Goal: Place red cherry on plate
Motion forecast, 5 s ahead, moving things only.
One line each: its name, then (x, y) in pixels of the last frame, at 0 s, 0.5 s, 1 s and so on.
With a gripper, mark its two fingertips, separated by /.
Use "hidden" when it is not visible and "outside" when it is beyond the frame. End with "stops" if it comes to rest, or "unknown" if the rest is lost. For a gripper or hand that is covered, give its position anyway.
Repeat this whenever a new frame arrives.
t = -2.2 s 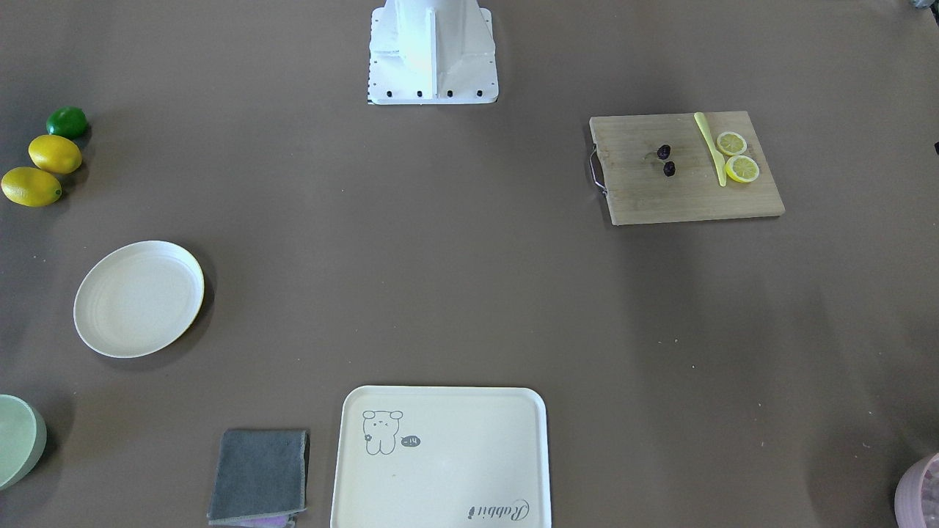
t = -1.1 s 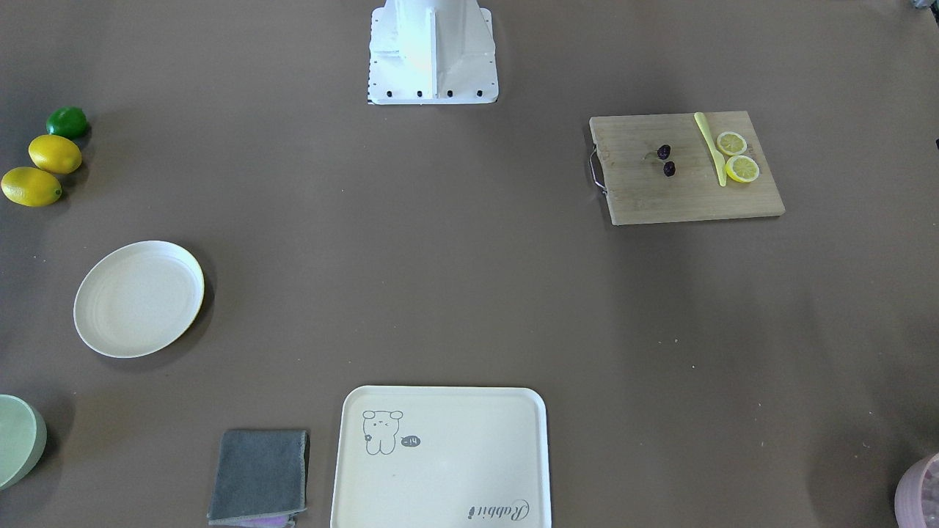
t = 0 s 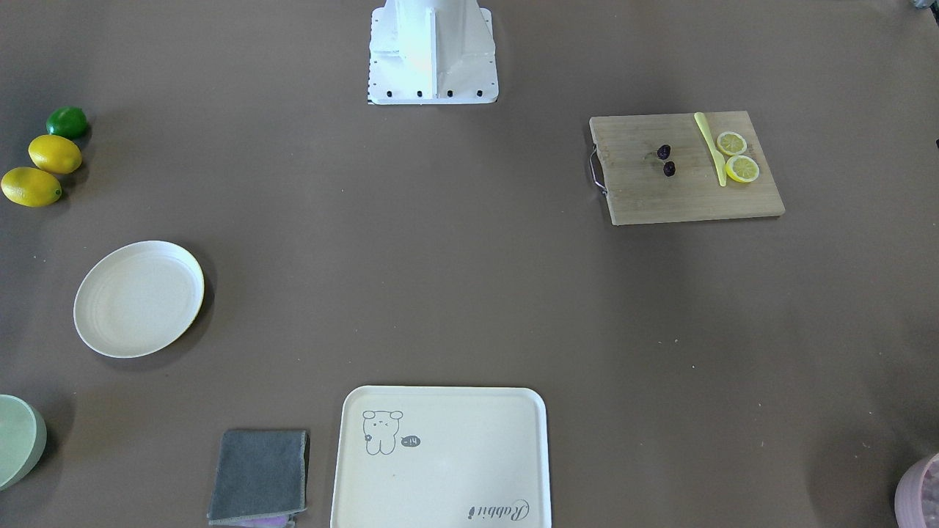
white round plate: (139, 299) (139, 299) (139, 299) (139, 299) (139, 299) (140, 298) (145, 288) (193, 277) (279, 251) (368, 222) (393, 212)
robot's left gripper: outside outside outside outside outside outside outside outside/(915, 171) (831, 192)/(787, 188) (740, 186)/(698, 186) (698, 170)/(659, 172)
robot's right gripper: outside outside (34, 271)/outside (88, 286)/(43, 304) (94, 289)/(57, 303) (96, 292)/(73, 301) (90, 299)/(88, 300) (119, 295)/(117, 295) (227, 251)/(225, 252) (329, 219)/(327, 219) (370, 202)/(367, 202)

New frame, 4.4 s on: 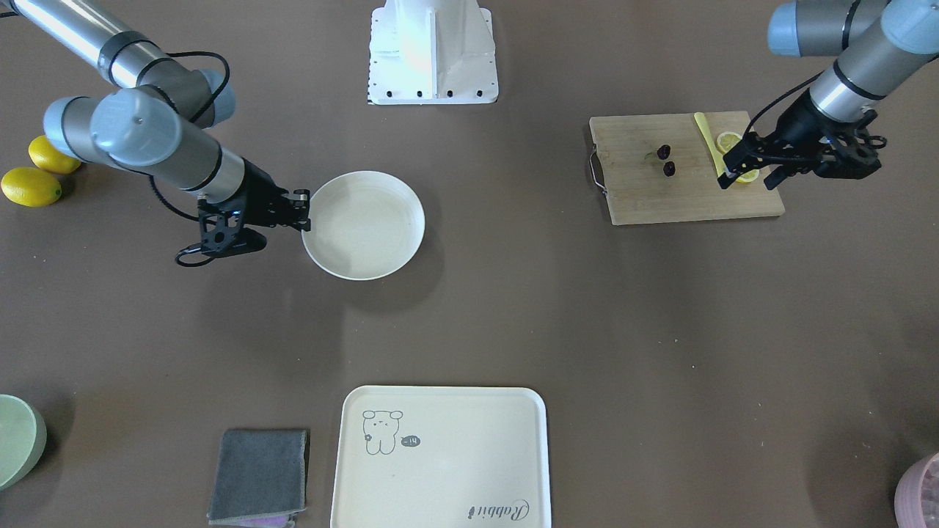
white round plate: (362, 224) (387, 215) (412, 205) (430, 198) stops
pair of dark red cherries: (665, 160) (665, 160) (665, 160) (665, 160) (665, 160) (665, 160) (622, 165) (568, 171) (504, 178) (441, 189) (439, 199)
robot's left gripper: (760, 188)/(718, 187) (704, 174)/(663, 175) (693, 166)/(658, 167) (687, 169)/(660, 169) (679, 172)/(655, 172) (665, 173)/(658, 173) (638, 176)/(632, 175) (545, 185)/(538, 184) (462, 195)/(455, 194) (438, 197)/(431, 196) (473, 202)/(429, 197)
robot's right gripper: (310, 225)/(308, 226) (362, 205)/(360, 205) (377, 198)/(375, 199) (378, 198)/(374, 199) (381, 198)/(367, 201) (392, 193)/(351, 202) (384, 197)/(339, 206) (315, 222)/(268, 230) (221, 237)/(170, 246) (178, 235)/(126, 245) (167, 227)/(114, 238)

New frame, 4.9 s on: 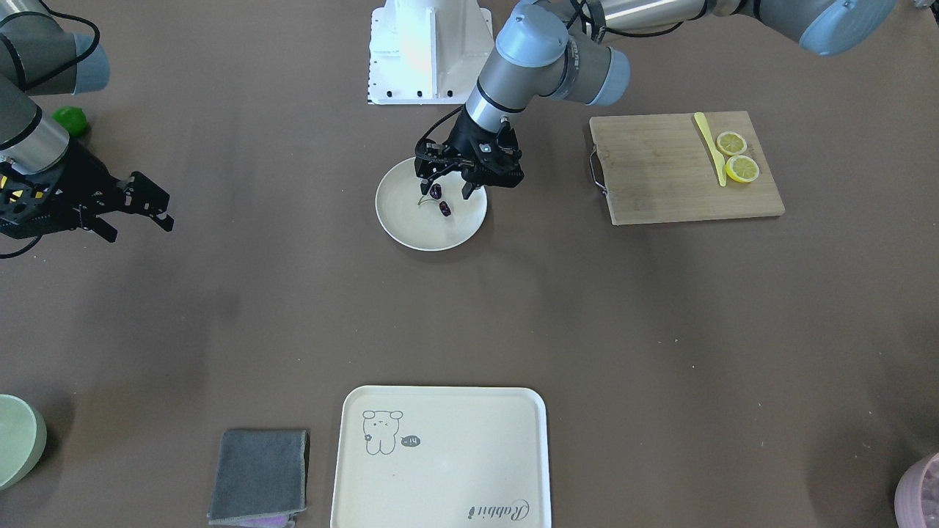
robot's left gripper: (461, 200)/(424, 195) (607, 211)/(555, 208) (855, 226)/(796, 213) outside outside outside outside stops
robot's right gripper: (170, 227)/(118, 238) (114, 226)/(60, 237) (19, 222)/outside outside outside outside outside outside outside stops

